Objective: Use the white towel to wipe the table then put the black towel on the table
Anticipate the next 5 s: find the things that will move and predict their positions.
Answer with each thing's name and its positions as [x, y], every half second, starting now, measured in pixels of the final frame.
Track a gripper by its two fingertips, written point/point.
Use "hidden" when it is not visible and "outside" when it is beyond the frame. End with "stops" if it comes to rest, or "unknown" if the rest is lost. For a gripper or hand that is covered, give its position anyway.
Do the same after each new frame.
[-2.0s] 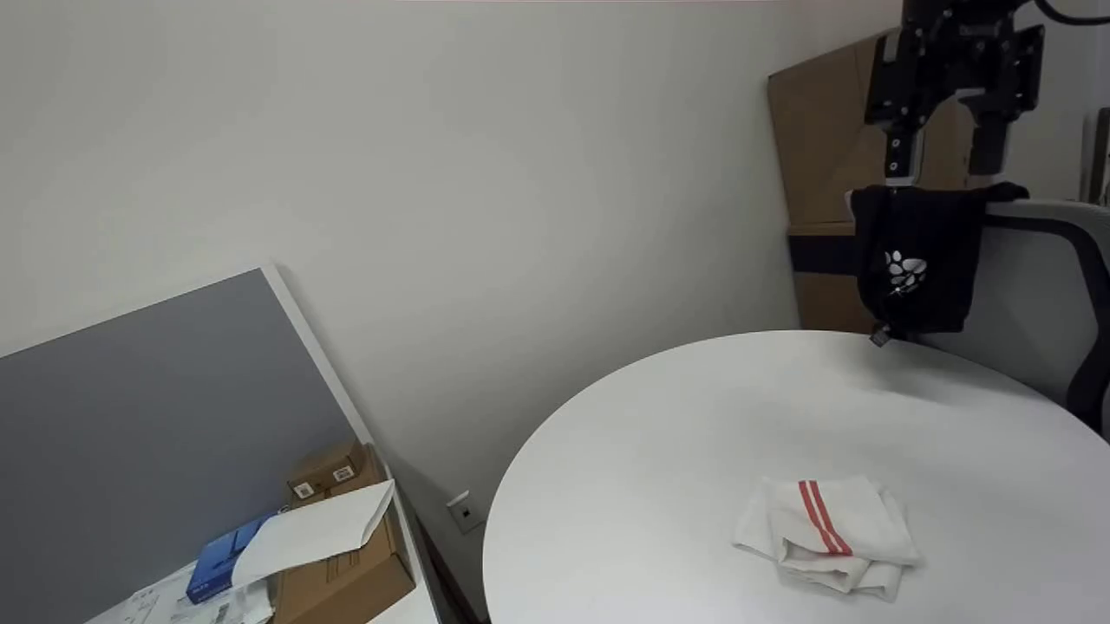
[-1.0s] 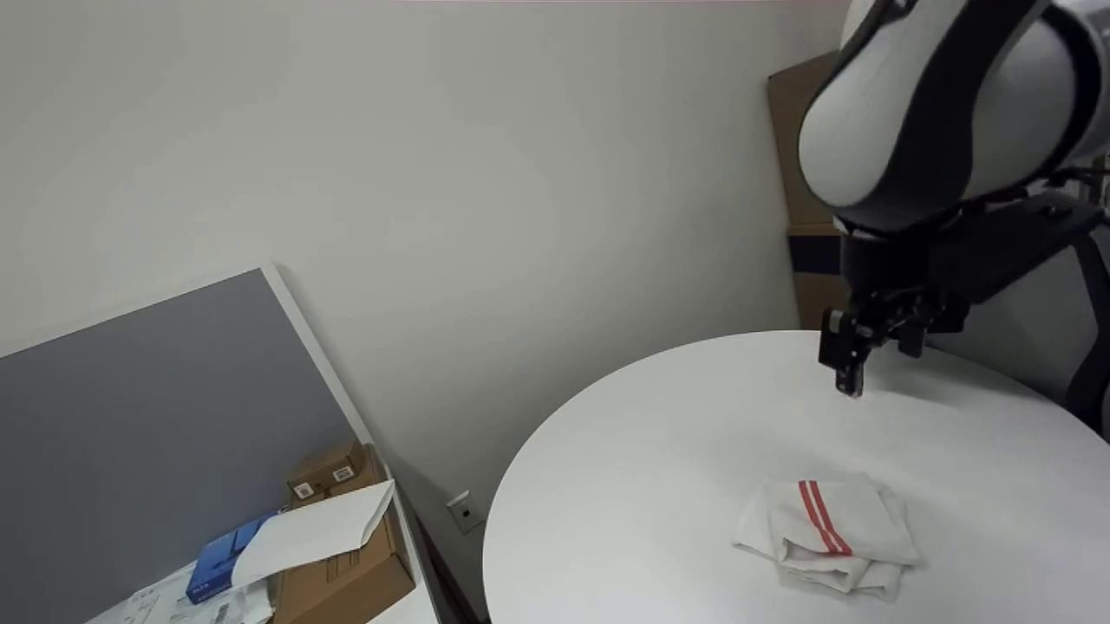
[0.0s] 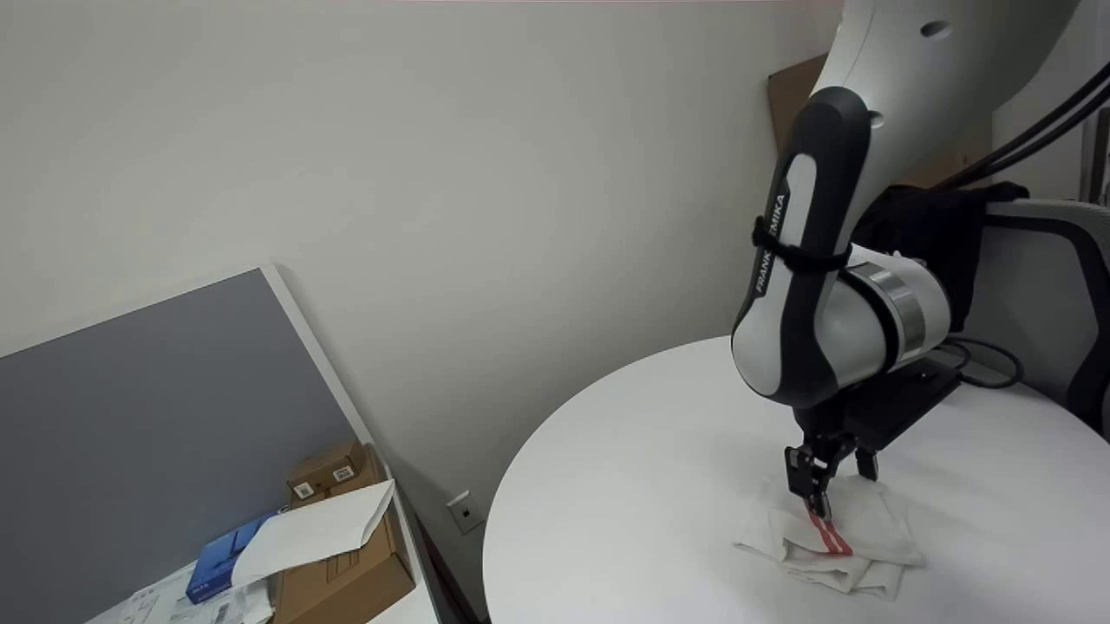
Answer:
white towel with red stripes: [827, 536] [818, 542] [808, 549] [803, 552] [895, 513] [986, 495] [957, 528] [846, 582] [757, 609] [689, 615] [620, 620]
gripper: [866, 479]/[823, 515] [879, 523]/[850, 550] [858, 533]/[853, 539] [833, 549]/[830, 552] [928, 512]/[925, 514] [1075, 498]/[1071, 500] [1014, 537]/[1012, 540] [878, 596]/[878, 600] [749, 622]/outside [664, 616]/[662, 621] [642, 606]/[641, 610]

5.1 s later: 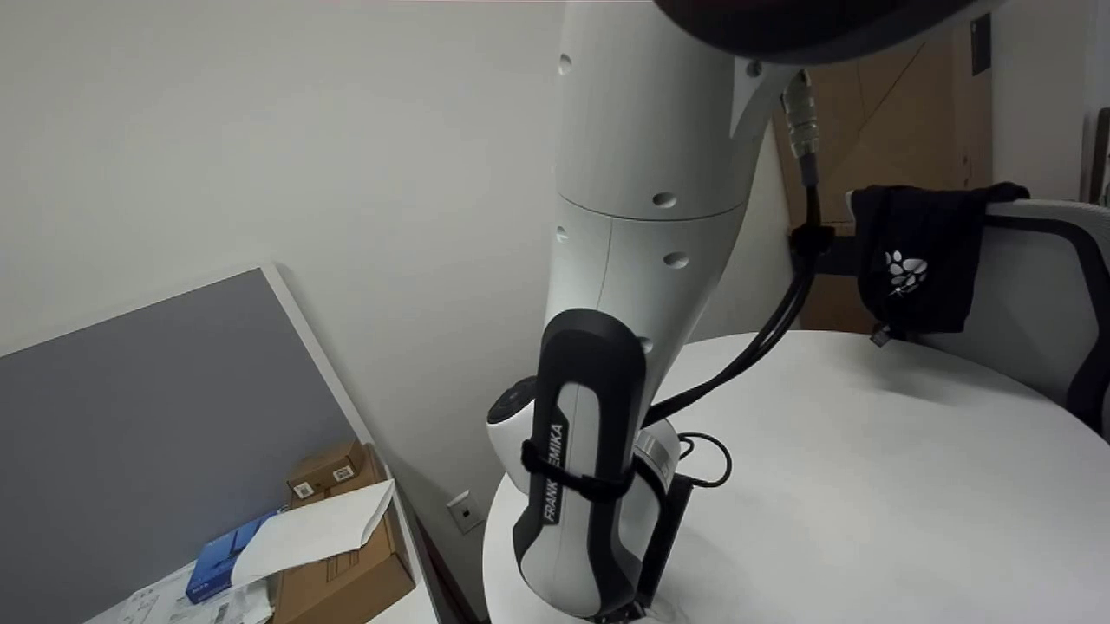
white towel with red stripes: [610, 621] [620, 598] [629, 576] [681, 539] [820, 469] [909, 466] [900, 524] [846, 548] [838, 549] [855, 549] [858, 549]
gripper: [637, 608]/[635, 612] outside [581, 620]/outside [700, 516]/[698, 519] [844, 455]/[841, 457] [959, 461]/[957, 463] [948, 526]/[946, 529] [862, 544]/[857, 553] [913, 530]/[882, 559] [980, 506]/[920, 534] [970, 433]/[910, 463]

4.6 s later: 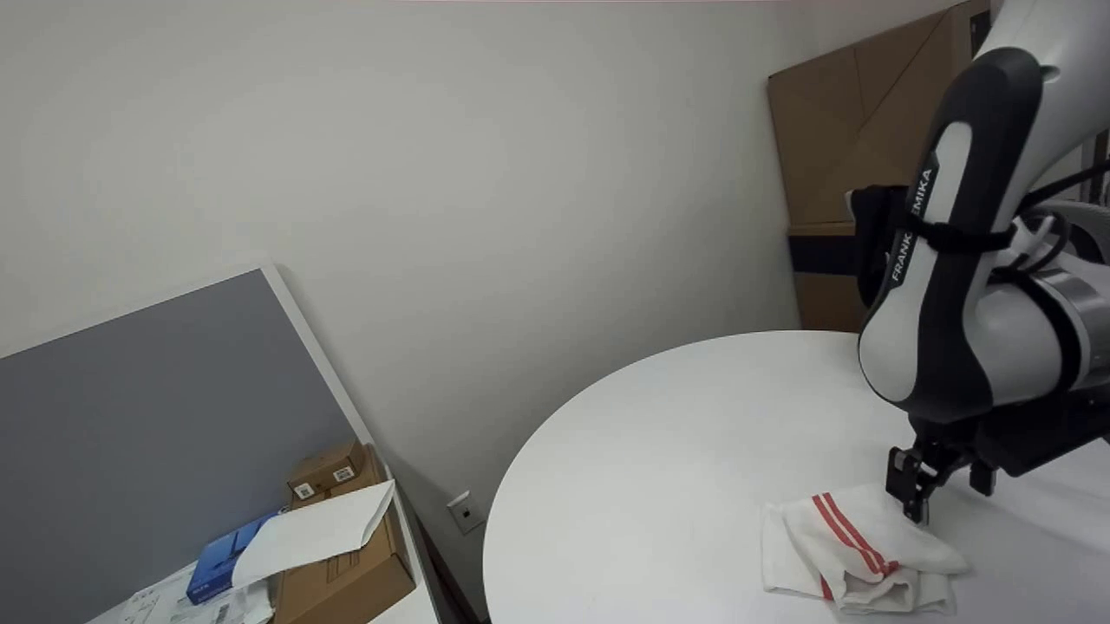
gripper: [978, 495]/[918, 523] [969, 408]/[909, 439] [968, 279]/[911, 316] [973, 188]/[917, 237] [1044, 138]/[975, 190] [1088, 144]/[1014, 194] [1057, 166]/[986, 209] [1011, 200]/[964, 226] [1000, 205]/[978, 217] [1004, 186]/[966, 208] [982, 167]/[963, 178]

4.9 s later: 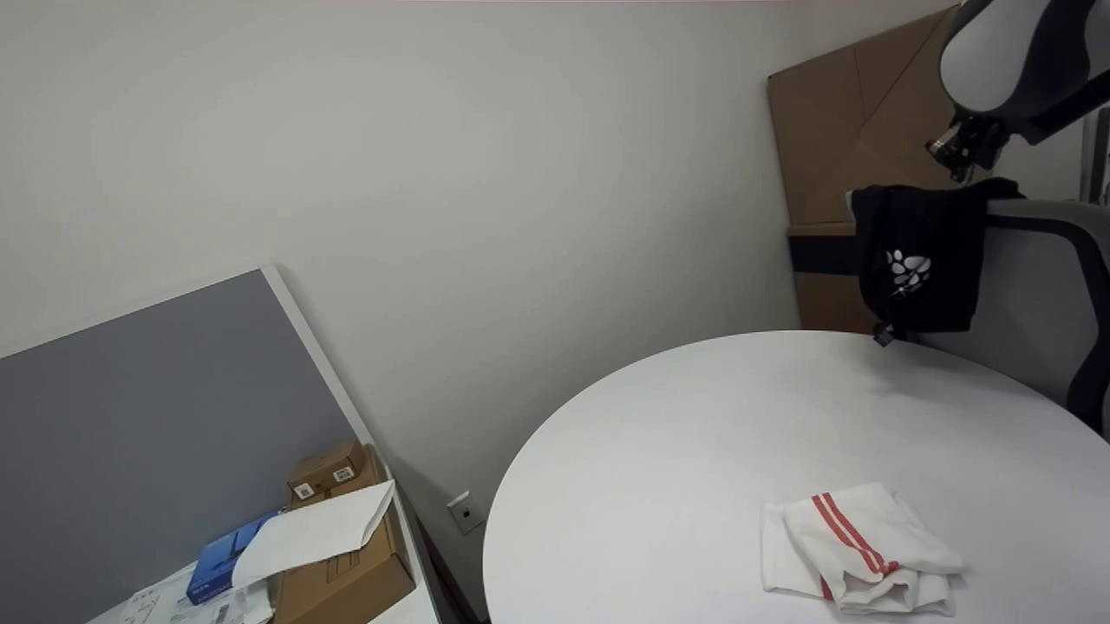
black towel with white print: [923, 251] [923, 251] [923, 251] [923, 251] [923, 251] [927, 244] [925, 201] [919, 133] [873, 158] [787, 255] [807, 291]
gripper: [986, 166]/[961, 180] [975, 174]/[967, 179] [996, 169]/[950, 197] [991, 183]/[951, 207] [973, 196]/[970, 198] [971, 178]/[968, 179] [926, 130]/[923, 131] outside outside outside outside

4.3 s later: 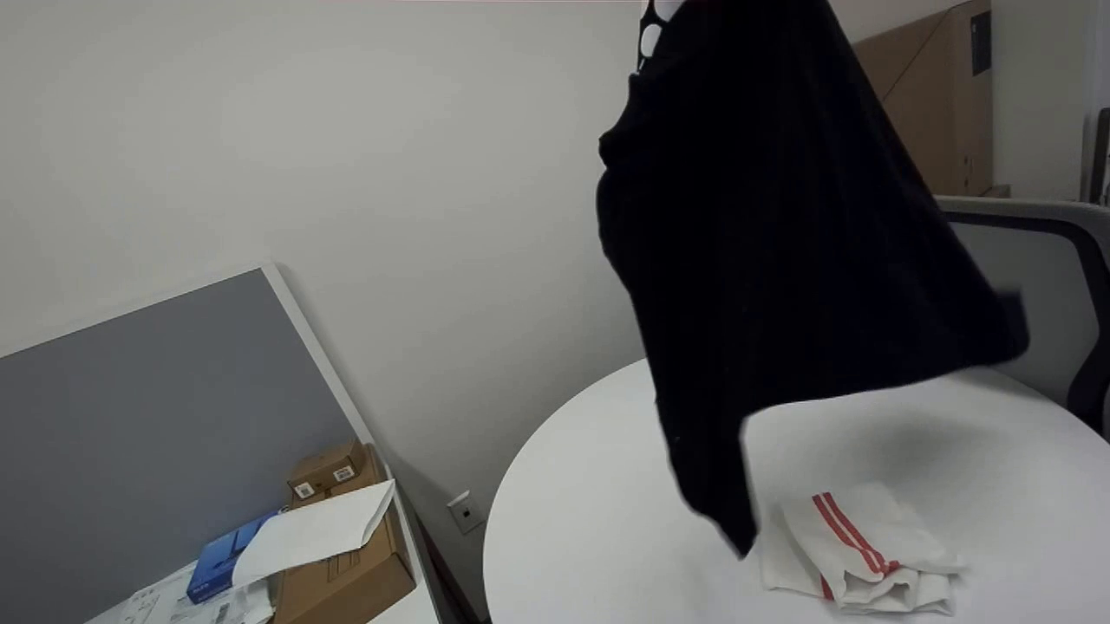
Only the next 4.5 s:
black towel with white print: [780, 243] [801, 279] [821, 315] [840, 286] [859, 213] [872, 242] [882, 302] [890, 330] [899, 359] [905, 381]
gripper: outside outside [762, 5]/[759, 7] [774, 77]/[771, 78] outside outside [855, 93]/[851, 94] [876, 140]/[836, 157] [864, 158]/[803, 184] [849, 277]/[788, 301]

